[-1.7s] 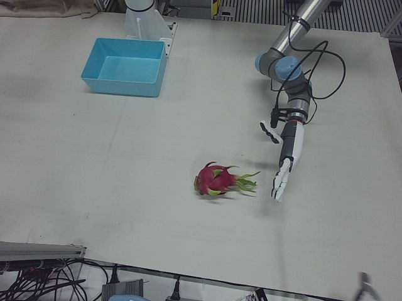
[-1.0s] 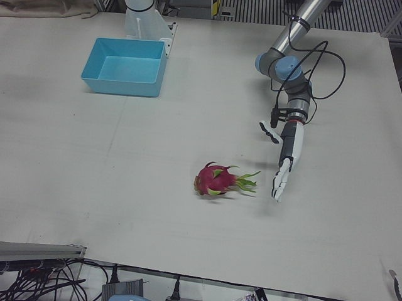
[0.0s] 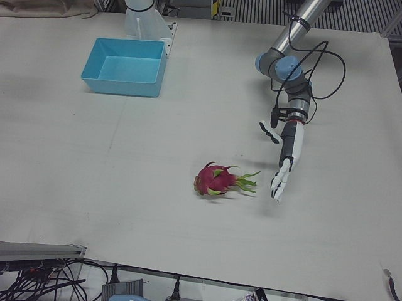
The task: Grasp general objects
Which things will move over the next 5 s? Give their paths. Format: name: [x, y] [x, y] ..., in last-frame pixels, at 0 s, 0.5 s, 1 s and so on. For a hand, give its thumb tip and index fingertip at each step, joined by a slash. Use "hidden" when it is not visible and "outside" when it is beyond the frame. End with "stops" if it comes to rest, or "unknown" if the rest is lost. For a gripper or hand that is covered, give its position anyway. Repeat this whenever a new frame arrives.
five-fingered robot hand: [261, 122]/[271, 189] [261, 122]/[271, 188] [261, 122]/[271, 188] [261, 122]/[271, 187] [260, 122]/[270, 187] [260, 122]/[270, 187] [260, 122]/[270, 187] [259, 121]/[268, 187] [248, 119]/[259, 184] [237, 117]/[249, 181] [219, 122]/[232, 183]

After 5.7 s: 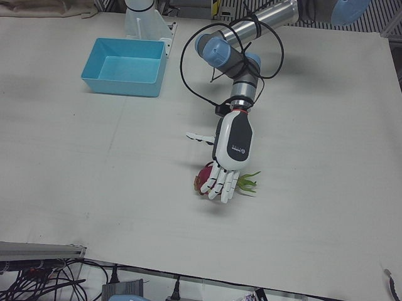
five-fingered robot hand: [187, 134]/[202, 191] [192, 138]/[215, 197] [194, 141]/[220, 198] [195, 148]/[218, 200] [191, 153]/[213, 200] [191, 157]/[212, 201] [196, 160]/[216, 203] [200, 163]/[220, 206] [205, 165]/[222, 206] [208, 165]/[223, 201] [206, 163]/[222, 197]

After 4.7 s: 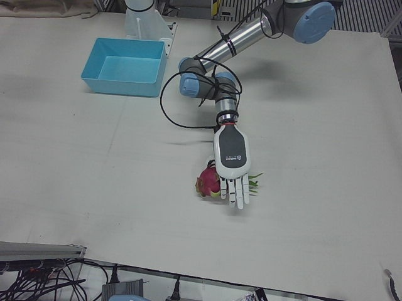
pink dragon fruit: [222, 181] [219, 179] [196, 158] [172, 136] [142, 113] [116, 91] [105, 68] [95, 46] [86, 27] [85, 23] [84, 19]
five-fingered robot hand: [208, 164]/[224, 198] [205, 162]/[221, 196] [180, 140]/[203, 174] [155, 116]/[182, 153] [133, 86]/[148, 134] [114, 58]/[117, 113] [111, 40]/[101, 89] [107, 22]/[85, 65] [104, 6]/[72, 44] [102, 3]/[72, 40] [100, 1]/[73, 36]

